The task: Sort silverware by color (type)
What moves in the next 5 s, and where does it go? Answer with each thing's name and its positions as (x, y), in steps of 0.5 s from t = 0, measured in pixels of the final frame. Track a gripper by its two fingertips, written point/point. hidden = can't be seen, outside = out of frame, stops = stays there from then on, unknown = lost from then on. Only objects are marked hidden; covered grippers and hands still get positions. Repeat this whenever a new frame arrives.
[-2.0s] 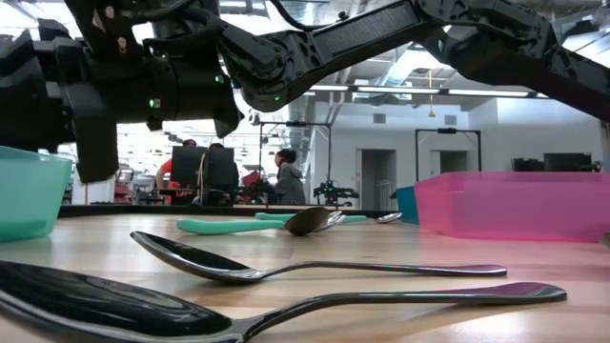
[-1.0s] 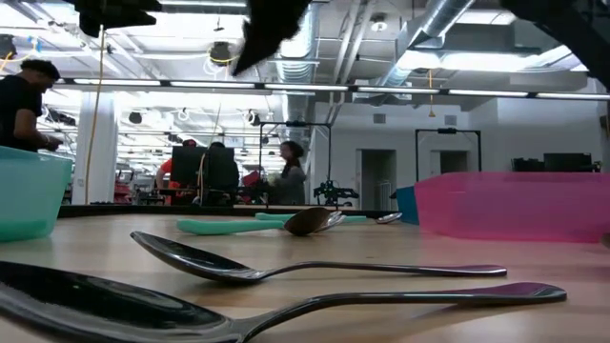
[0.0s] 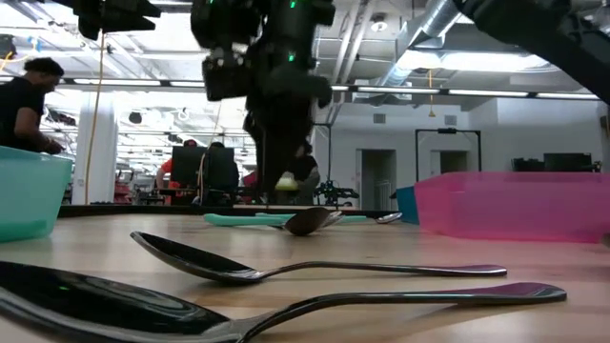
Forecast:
all-metal spoon: (307, 221) (307, 221) (307, 221) (307, 222) (307, 223) (299, 214) (291, 205) (294, 134) (313, 69) (340, 46) (392, 45)
teal-handled spoon: (263, 221) (263, 221) (263, 221) (263, 221) (263, 221) (248, 218) (232, 215) (187, 192) (112, 225) stops
robot's right gripper: (274, 192)/(268, 192) (261, 193)/(267, 193) (291, 194)/(295, 194) (310, 204)/(307, 194) (320, 241)/(318, 226) (312, 231)/(312, 230) (324, 219)/(324, 218) (319, 129)/(319, 129) (343, 63)/(344, 63) (357, 37)/(357, 38) (412, 31)/(412, 32)

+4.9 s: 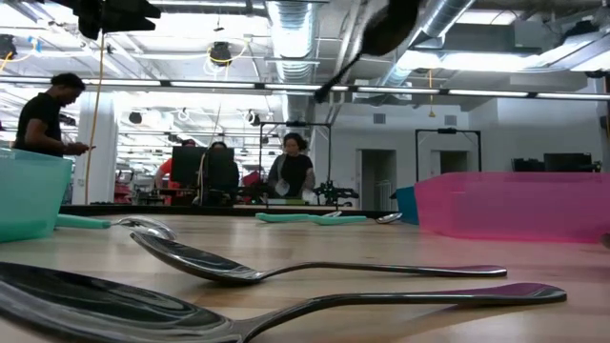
all-metal spoon: (376, 45) (455, 45) (523, 86) (560, 137) (569, 153) (572, 176) (567, 197) (562, 213) (559, 220) hidden hidden
robot's right gripper: (396, 33)/(397, 33) (474, 31)/(475, 32) (590, 53)/(589, 54) outside outside outside outside outside outside outside/(595, 173) (517, 67)/(502, 80)

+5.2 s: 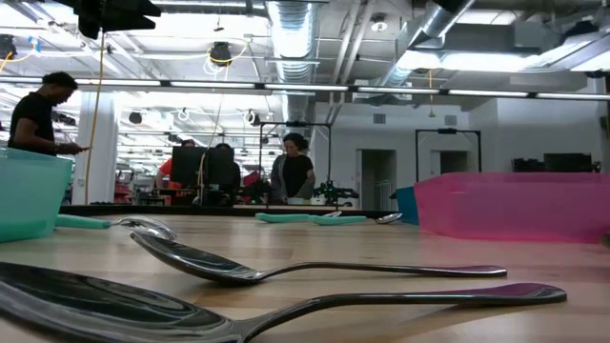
teal-handled spoon: (112, 225) (112, 225) (112, 225) (112, 225) (112, 225) (118, 225) (126, 225) (134, 225) (146, 201) (121, 141) (54, 76)
robot's right gripper: outside/(410, 6) (256, 22)/(263, 36) (145, 87)/(162, 97) (82, 160)/(116, 160) (92, 203)/(127, 198) (111, 242)/(144, 236) (140, 247)/(149, 246) (150, 243)/(156, 242) (149, 205)/(155, 204) (128, 137)/(133, 136) (40, 71)/(45, 69)

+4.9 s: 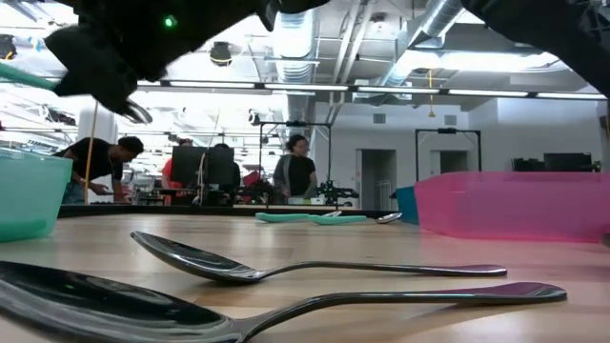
teal-handled spoon: (62, 90) (23, 23) (8, 63) (5, 53) (7, 38) (3, 74) (10, 123) (23, 155) (31, 170) (17, 225) hidden
robot's right gripper: (62, 89)/(67, 87) outside outside outside outside outside outside outside outside outside outside

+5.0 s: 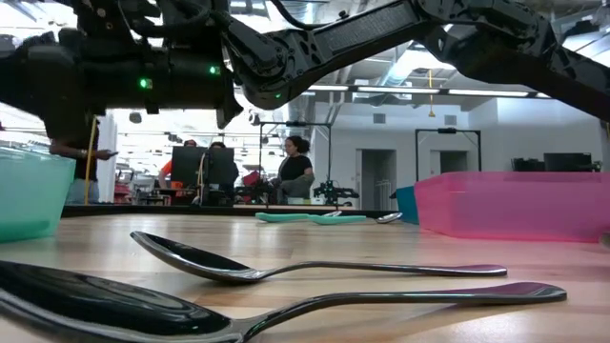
teal-handled spoon: (353, 219) (353, 219) (353, 219) (353, 219) (353, 219) (353, 219) (350, 219) (344, 220) (339, 220) stops
robot's left gripper: (155, 27)/(161, 18) (153, 33)/(158, 25) (143, 40)/(147, 30) (143, 51)/(147, 42) (143, 52)/(147, 42) (147, 58)/(151, 48) stops
robot's right gripper: outside (32, 27)/(42, 29) (228, 52)/(227, 52) (351, 108)/(348, 110) (365, 152)/(363, 153) (336, 165)/(332, 165) (338, 186)/(331, 185) (349, 232)/(344, 227) (335, 217)/(329, 216) (329, 212)/(322, 210) (341, 229)/(333, 225)

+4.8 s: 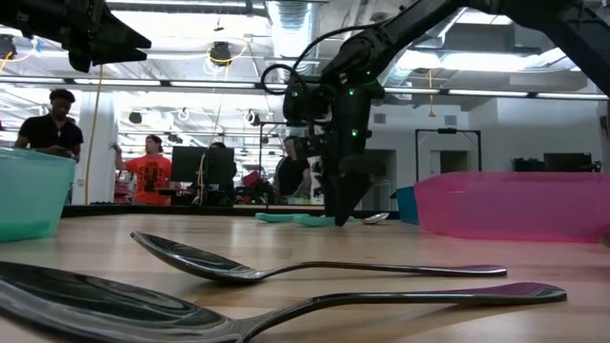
teal-handled spoon: (338, 220) (338, 220) (330, 219) (300, 212) (235, 178) hidden hidden hidden hidden hidden (4, 114)
robot's right gripper: (340, 229)/(331, 224) (337, 228)/(331, 225) (328, 225)/(327, 224) (296, 219)/(296, 217) (226, 184)/(227, 183) (138, 67)/(143, 70) outside outside outside outside outside

